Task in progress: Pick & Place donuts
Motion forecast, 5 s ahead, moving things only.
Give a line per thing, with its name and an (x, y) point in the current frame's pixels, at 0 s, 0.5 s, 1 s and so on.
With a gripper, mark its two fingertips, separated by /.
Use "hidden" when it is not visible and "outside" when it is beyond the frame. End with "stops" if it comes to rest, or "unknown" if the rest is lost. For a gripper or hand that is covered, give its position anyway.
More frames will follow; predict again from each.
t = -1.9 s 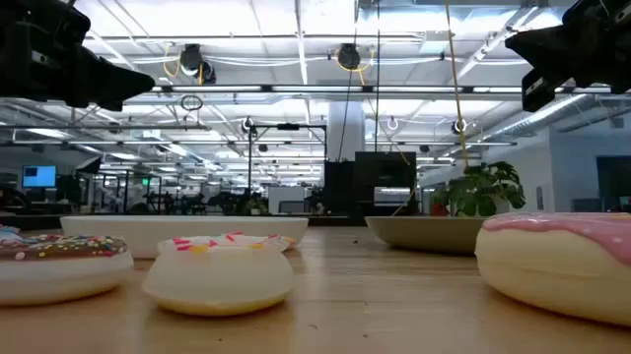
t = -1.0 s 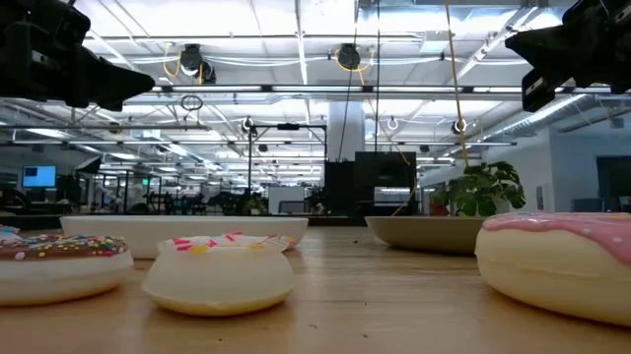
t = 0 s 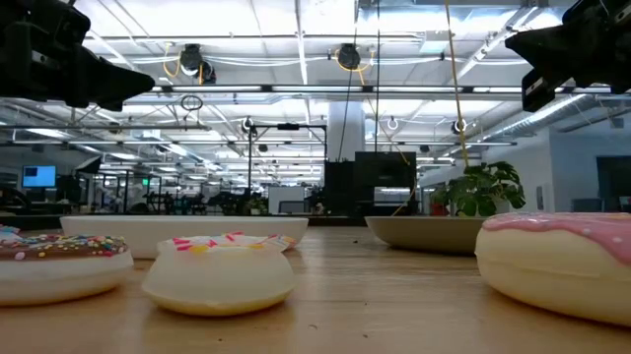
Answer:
robot's left gripper: (157, 82)/(154, 80) (157, 82)/(154, 79) (157, 82)/(154, 80) (157, 82)/(154, 80) (157, 82)/(154, 80) (157, 82)/(154, 80) (157, 82)/(154, 80) (158, 67)/(155, 65) (162, 62)/(159, 59) (165, 87)/(164, 85) (165, 77)/(164, 74)
robot's right gripper: (511, 55)/(511, 55) (511, 55)/(511, 55) (511, 55)/(511, 55) (511, 55)/(511, 55) (511, 55)/(511, 55) (511, 55)/(511, 55) (511, 55)/(511, 55) (511, 55)/(511, 55) (511, 52)/(511, 52) (511, 54)/(511, 54) (498, 76)/(498, 76)

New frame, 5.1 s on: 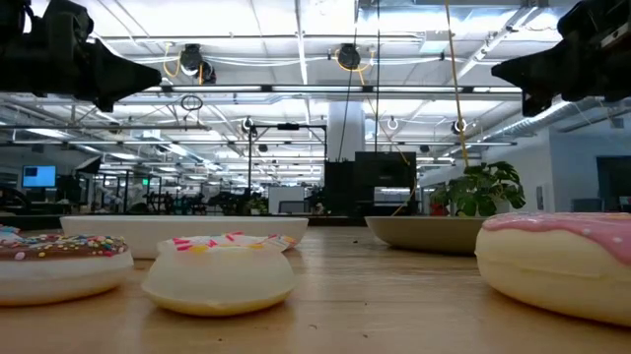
robot's left gripper: (165, 78)/(165, 75) (165, 79)/(165, 76) (165, 84)/(165, 82) (156, 43)/(154, 40) (164, 60)/(163, 57) (164, 64)/(163, 60) (165, 70)/(164, 66) (164, 64)/(163, 61) (164, 64)/(163, 61) (165, 68)/(164, 65) (165, 74)/(164, 72)
robot's right gripper: (497, 82)/(497, 82) (492, 82)/(492, 82) (487, 75)/(487, 75) (489, 43)/(489, 43) outside outside outside outside outside outside outside

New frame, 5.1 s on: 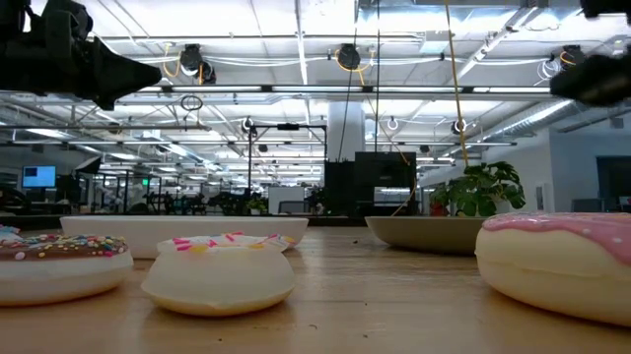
blue frosted donut: hidden (609, 28) (524, 41) (452, 154) (471, 188) (482, 211) (481, 218) stops
robot's left gripper: (165, 75)/(164, 72) (165, 79)/(164, 76) (165, 79)/(164, 76) (166, 85)/(165, 82) (166, 85)/(165, 82) (166, 87)/(166, 85) (166, 88)/(166, 85) (166, 88)/(166, 86) (165, 87)/(166, 85) (165, 84)/(166, 82) (165, 82)/(166, 80)
robot's right gripper: outside (613, 51)/(609, 53) (506, 58)/(504, 59) (447, 148)/(447, 149) (466, 192)/(465, 193) (476, 211)/(476, 211) (479, 213)/(472, 213) (462, 184)/(452, 187) (453, 89)/(447, 93) (519, 98)/(517, 99) (537, 133)/(537, 133)

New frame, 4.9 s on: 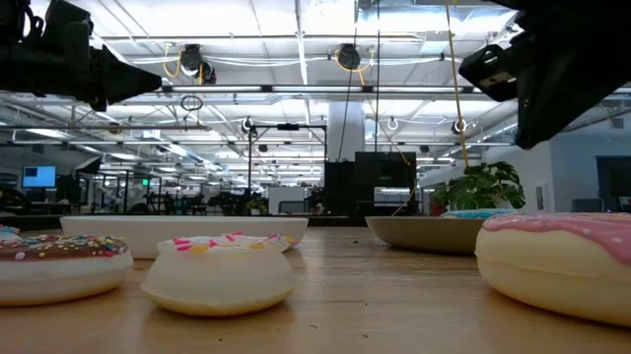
dark chocolate frosted donut: hidden hidden hidden hidden hidden hidden hidden hidden hidden (620, 4) (601, 16)
robot's right gripper: (528, 137)/(528, 137) outside outside outside outside outside outside outside outside outside outside

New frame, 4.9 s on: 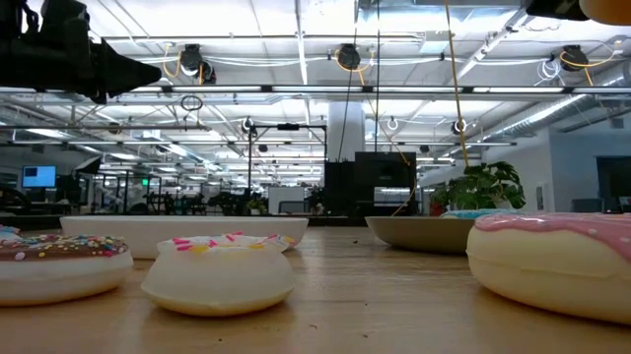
dark chocolate frosted donut: (613, 6) (551, 56) (493, 109) (451, 175) (433, 213) stops
olive green plate: (456, 234) (456, 234) (456, 234) (459, 234) (466, 234) stops
robot's right gripper: outside outside/(629, 16) (464, 156)/(463, 156) (411, 195)/(411, 196) (433, 230)/(432, 230) (435, 210)/(428, 211) (440, 164)/(432, 170) (482, 36)/(469, 56) (564, 46)/(559, 49) (593, 67)/(592, 68) (605, 154)/(604, 154)

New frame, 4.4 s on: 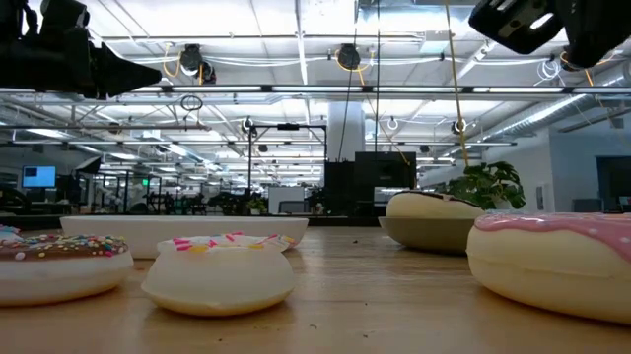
robot's right gripper: (592, 57)/(591, 58) (600, 133)/(599, 133) (595, 150)/(595, 151) (590, 142)/(590, 142) (591, 140)/(591, 140) (589, 140)/(589, 140) (575, 140)/(575, 140) (569, 134)/(569, 134) (546, 104)/(546, 104) outside outside

